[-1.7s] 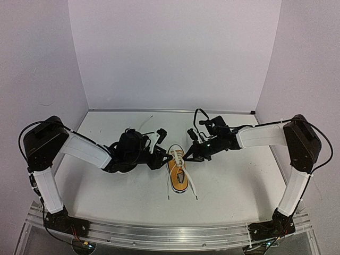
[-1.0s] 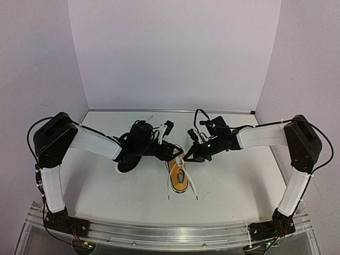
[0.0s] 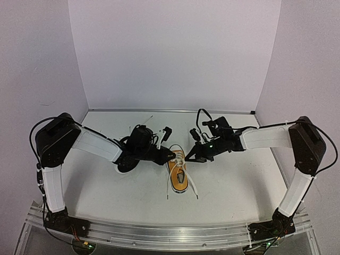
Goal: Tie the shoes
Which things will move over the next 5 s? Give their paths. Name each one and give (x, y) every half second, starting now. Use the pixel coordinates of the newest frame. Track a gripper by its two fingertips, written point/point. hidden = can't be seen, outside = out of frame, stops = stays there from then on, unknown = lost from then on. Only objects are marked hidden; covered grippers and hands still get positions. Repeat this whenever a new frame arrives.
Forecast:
left gripper: (176, 155)/(175, 157) (172, 155)/(171, 157) (168, 157)/(168, 159) (167, 158)/(167, 160) (166, 159)/(165, 160) (164, 158)/(164, 160) (163, 153)/(162, 155) (161, 151)/(161, 153) (159, 153)/(159, 155) (156, 157)/(155, 160) (154, 175)/(153, 178)
right gripper: (185, 159)/(186, 160) (190, 161)/(191, 163) (195, 165)/(196, 166) (194, 163)/(195, 165) (190, 159)/(191, 161) (186, 157)/(187, 159) (182, 167)/(183, 170) (180, 176)/(182, 178) (179, 176)/(180, 178) (173, 169)/(174, 171) (162, 162)/(163, 164)

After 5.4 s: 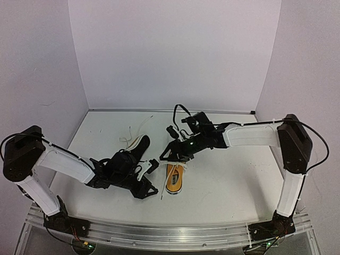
left gripper: (158, 190)/(157, 193) (167, 184)/(167, 187) (177, 179)/(176, 181) (186, 176)/(185, 179) (182, 179)/(181, 182) (172, 185)/(171, 188) (174, 190)/(172, 193) (176, 189)/(175, 192) (172, 179)/(171, 182) (164, 162)/(163, 165) (166, 159)/(165, 161)
right gripper: (159, 158)/(160, 160) (171, 154)/(172, 156) (183, 150)/(184, 152) (192, 149)/(193, 151) (193, 154)/(194, 157) (191, 161)/(192, 163) (189, 166)/(190, 168) (186, 168)/(187, 170) (184, 165)/(186, 167) (185, 164)/(187, 166) (186, 162)/(187, 164)

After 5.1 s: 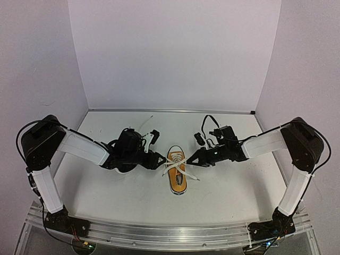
left gripper: (167, 159)/(166, 161) (166, 159)/(165, 161) (165, 158)/(164, 160) (165, 161)/(164, 163) (168, 160)/(167, 162) (162, 158)/(162, 160) (160, 158)/(159, 160) (159, 159)/(158, 161) (162, 162)/(161, 164) (162, 166)/(162, 168) (162, 161)/(161, 164)
right gripper: (186, 161)/(188, 164) (184, 161)/(186, 164) (182, 162)/(183, 164) (182, 162)/(183, 164) (183, 161)/(184, 163) (188, 159)/(189, 161) (191, 163)/(192, 165) (194, 166)/(195, 168) stops

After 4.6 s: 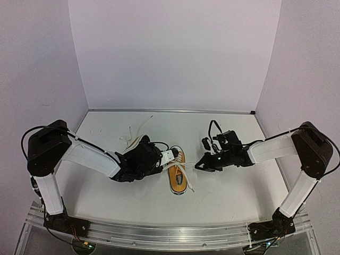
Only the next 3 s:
left gripper: (163, 167)/(162, 169) (162, 159)/(160, 162) (157, 156)/(156, 158) (158, 155)/(157, 157) (160, 150)/(160, 152) (163, 140)/(162, 143) (126, 130)/(125, 133)
right gripper: (194, 166)/(195, 168) (194, 166)/(195, 168) (194, 165)/(194, 167) (194, 165)/(194, 167) (189, 160)/(190, 162) (180, 149)/(181, 151) (202, 147)/(203, 149)

